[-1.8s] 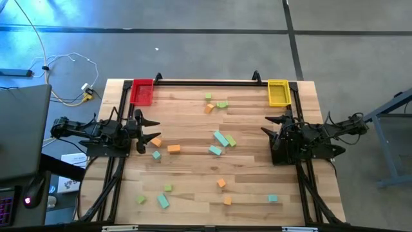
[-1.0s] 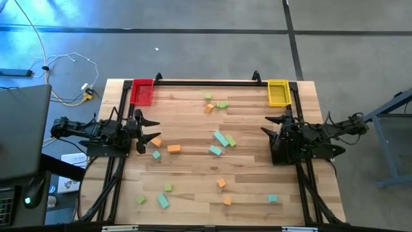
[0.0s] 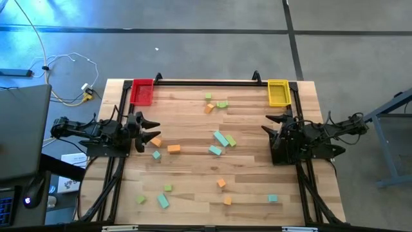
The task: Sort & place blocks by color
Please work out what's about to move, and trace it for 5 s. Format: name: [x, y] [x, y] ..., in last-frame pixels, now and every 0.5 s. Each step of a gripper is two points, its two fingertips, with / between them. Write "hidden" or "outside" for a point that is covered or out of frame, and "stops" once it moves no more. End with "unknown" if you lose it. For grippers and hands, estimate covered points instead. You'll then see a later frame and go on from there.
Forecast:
robot's right gripper: [261, 126]/[265, 117] [266, 119]/[269, 111] [272, 107]/[277, 99] [260, 108]/[267, 101] [244, 123]/[251, 116] [237, 132]/[244, 126] [234, 138]/[241, 132] [231, 141]/[238, 135] [230, 144]/[237, 138] [230, 146]/[236, 140] [231, 145]/[234, 142]

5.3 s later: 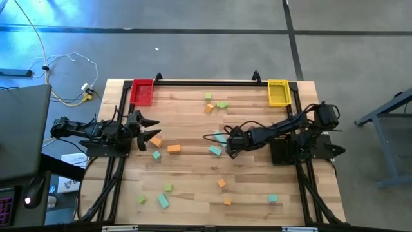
robot's left gripper: [159, 123]/[161, 130] [159, 122]/[161, 129] [159, 121]/[161, 129] [159, 121]/[161, 129] [158, 119]/[161, 127] [157, 117]/[160, 125] stops
robot's right gripper: [235, 143]/[238, 140] [242, 128]/[246, 126] [256, 106]/[261, 105] [271, 93]/[276, 91] [276, 90]/[280, 89] [276, 91]/[280, 91] [275, 94]/[279, 94] [275, 96]/[279, 95] [273, 97]/[279, 96] [272, 97]/[279, 96] [263, 93]/[270, 92]

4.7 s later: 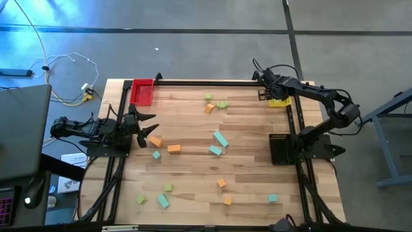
robot's left gripper: [156, 116]/[159, 124] [159, 115]/[161, 124] [162, 122]/[162, 132] [159, 131]/[158, 140] [160, 137]/[157, 146] [158, 139]/[155, 146] [158, 137]/[154, 145] [156, 135]/[154, 141] [157, 132]/[156, 136] [160, 119]/[160, 123] [158, 94]/[160, 98]
robot's right gripper: [271, 95]/[278, 94] [258, 93]/[265, 91] [250, 96]/[256, 93] [248, 98]/[255, 95] [248, 98]/[255, 95] [248, 98]/[255, 95] [248, 97]/[255, 95] [248, 100]/[254, 97] [242, 108]/[248, 104] [238, 116]/[243, 111] [229, 108]/[234, 102]

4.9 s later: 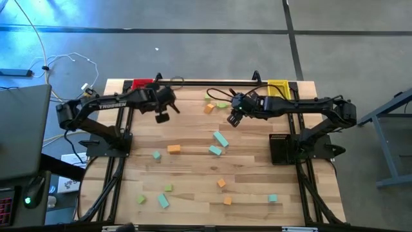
robot's left gripper: [161, 99]/[162, 103] [147, 84]/[150, 87] [149, 80]/[152, 83] [151, 81]/[155, 82] [149, 81]/[153, 82] [144, 81]/[148, 83] [143, 81]/[148, 83] [143, 81]/[151, 84] [150, 77]/[159, 80] [166, 81]/[174, 86] [170, 84]/[176, 90]
robot's right gripper: [231, 109]/[236, 104] [228, 107]/[232, 100] [229, 108]/[233, 102] [229, 100]/[234, 94] [231, 97]/[235, 91] [233, 95]/[238, 89] [236, 93]/[240, 87] [234, 96]/[239, 91] [235, 96]/[240, 90] [240, 99]/[245, 94] [239, 98]/[245, 94]

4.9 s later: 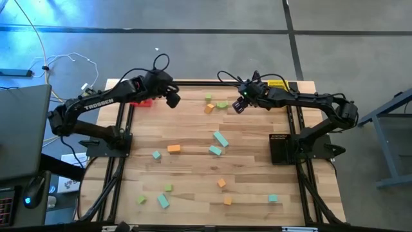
robot's left gripper: [169, 84]/[176, 90] [171, 85]/[177, 92] [172, 92]/[179, 97] [167, 104]/[174, 108] [162, 99]/[167, 105] [158, 97]/[164, 104] [156, 99]/[162, 105] stops
robot's right gripper: [239, 98]/[245, 94] [237, 96]/[243, 92] [232, 101]/[238, 97] [222, 94]/[226, 88] [209, 99]/[214, 93] [214, 124]/[219, 119] [214, 135]/[220, 130] [215, 140]/[221, 136] [217, 142]/[223, 138] [220, 141]/[221, 141] [229, 139]/[230, 139]

